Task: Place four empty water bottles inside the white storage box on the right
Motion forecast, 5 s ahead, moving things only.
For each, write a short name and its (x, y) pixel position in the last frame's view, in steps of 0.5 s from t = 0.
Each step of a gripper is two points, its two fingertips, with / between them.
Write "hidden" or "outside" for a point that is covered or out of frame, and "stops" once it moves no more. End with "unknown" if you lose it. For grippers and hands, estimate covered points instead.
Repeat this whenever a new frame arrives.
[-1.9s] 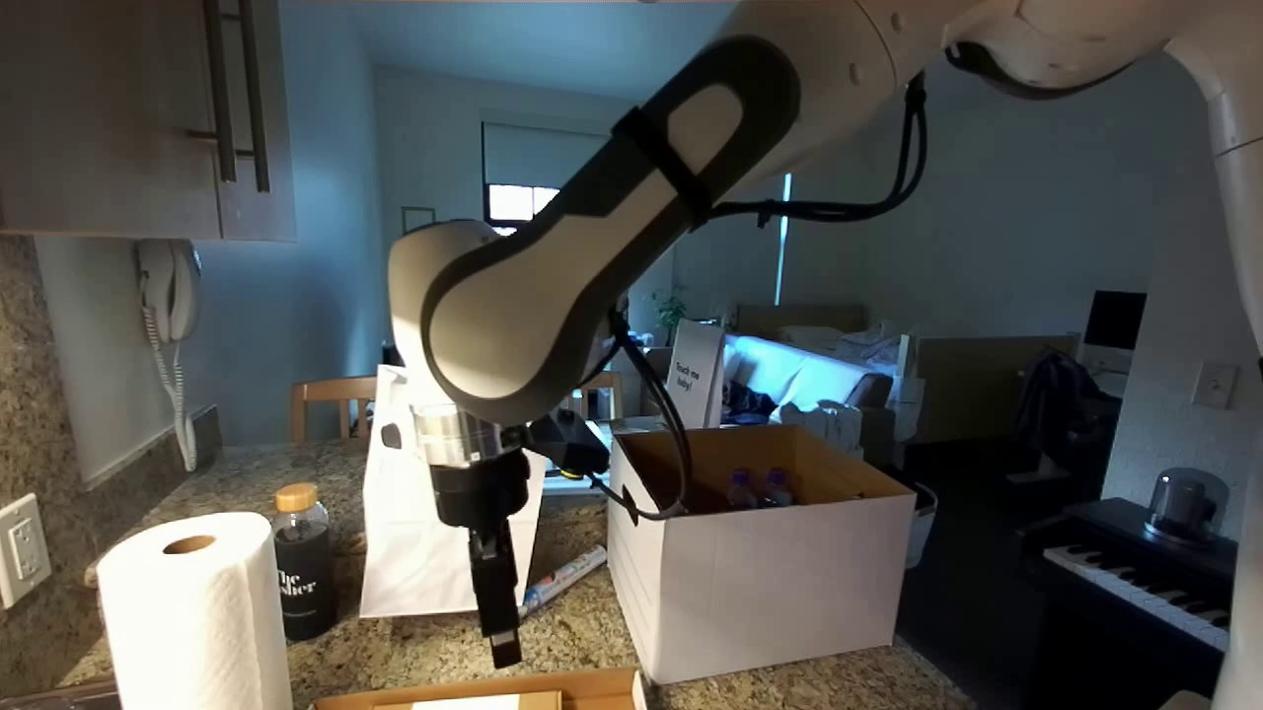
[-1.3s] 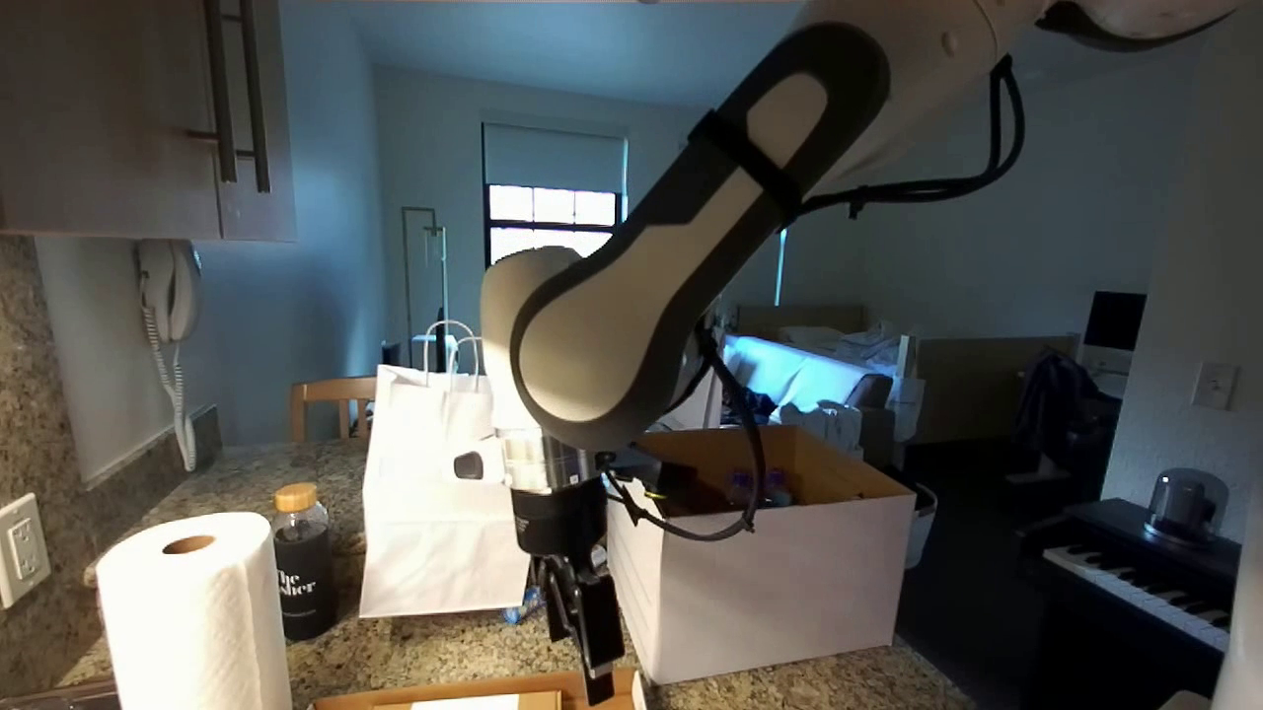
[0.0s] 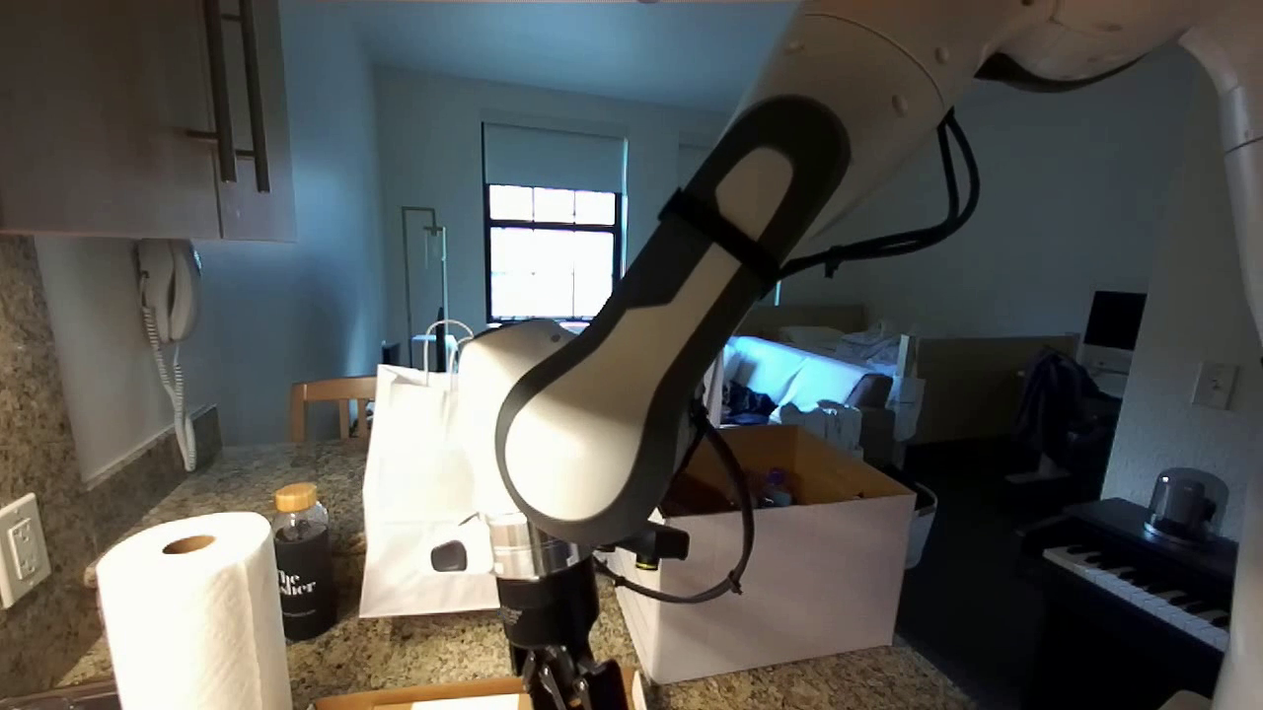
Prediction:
clear water bottle with blue cap and label: hidden hidden hidden hidden hidden (572, 708) (534, 609) (539, 494) (578, 385) (631, 337) (689, 339)
gripper: outside outside outside outside outside (559, 667)/(577, 680) (509, 543)/(519, 557) (531, 388)/(530, 398) (592, 298)/(584, 303) (660, 272)/(650, 273) (717, 294)/(705, 293)

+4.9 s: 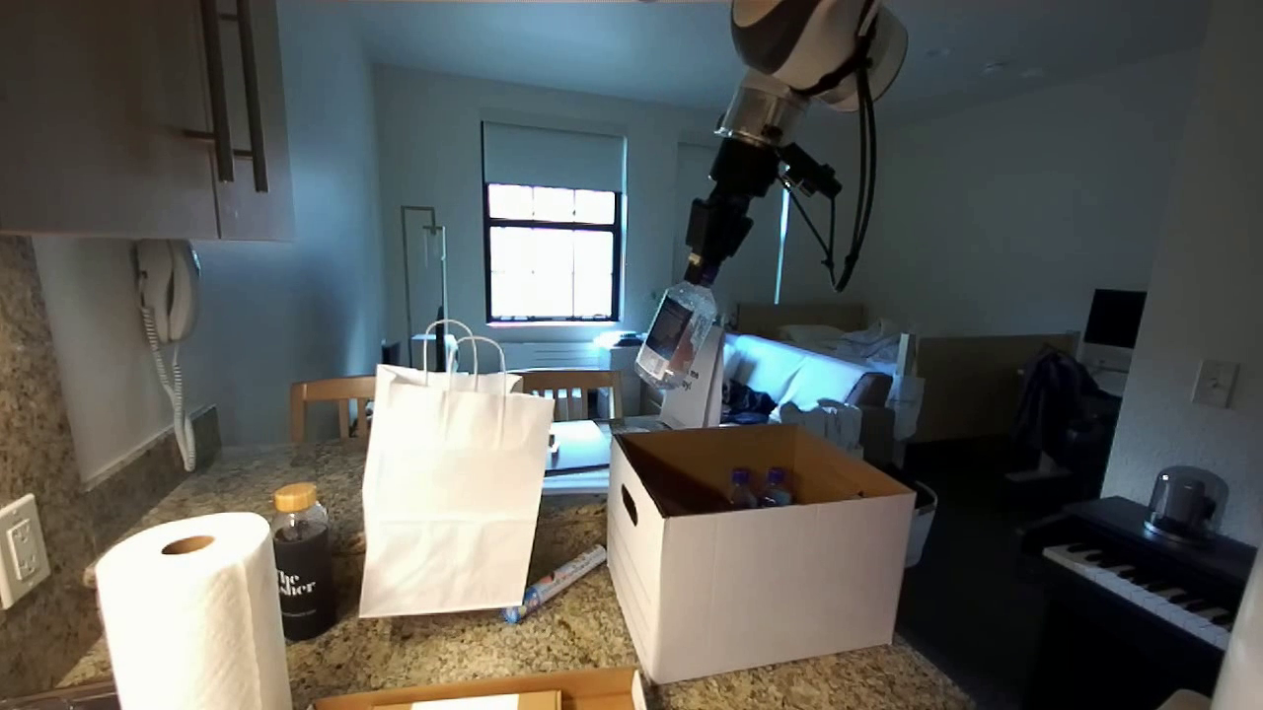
clear water bottle with blue cap and label: (677, 331) (723, 359) (754, 388) (776, 418) (777, 454) (772, 490) (770, 510) (766, 524) (754, 538) (769, 530) (792, 529)
gripper: (703, 285)/(692, 285) (751, 316)/(739, 313) (786, 355)/(772, 351) (799, 378)/(784, 376) (790, 402)/(774, 404) (783, 447)/(768, 449) (781, 469)/(766, 470) (776, 475)/(760, 476) (759, 496)/(744, 498) (767, 489)/(751, 491) (806, 479)/(789, 481)

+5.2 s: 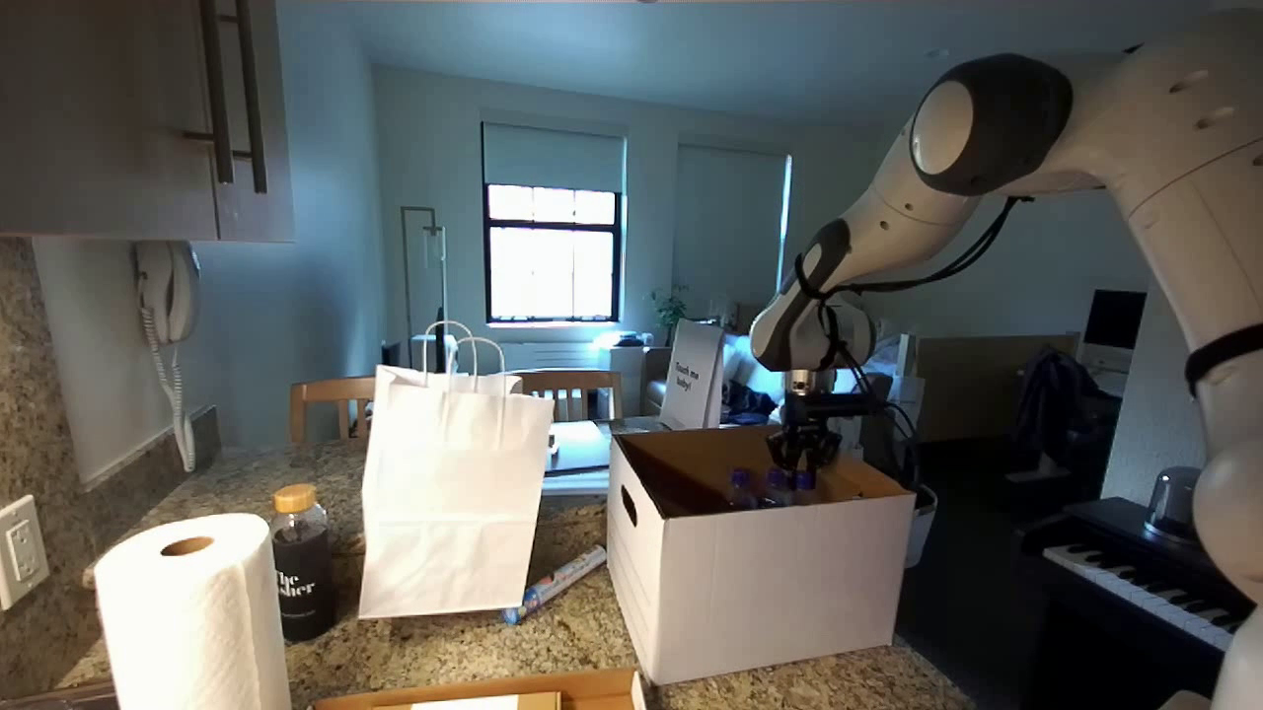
gripper: (810, 487)/(793, 488) (803, 499)/(787, 501) (802, 496)/(785, 498) (803, 498)/(787, 500) (803, 498)/(786, 500) (807, 499)/(782, 502) (810, 485)/(767, 489) (806, 439)/(764, 441) (819, 405)/(776, 407) (832, 402)/(789, 403) (837, 403)/(793, 405)

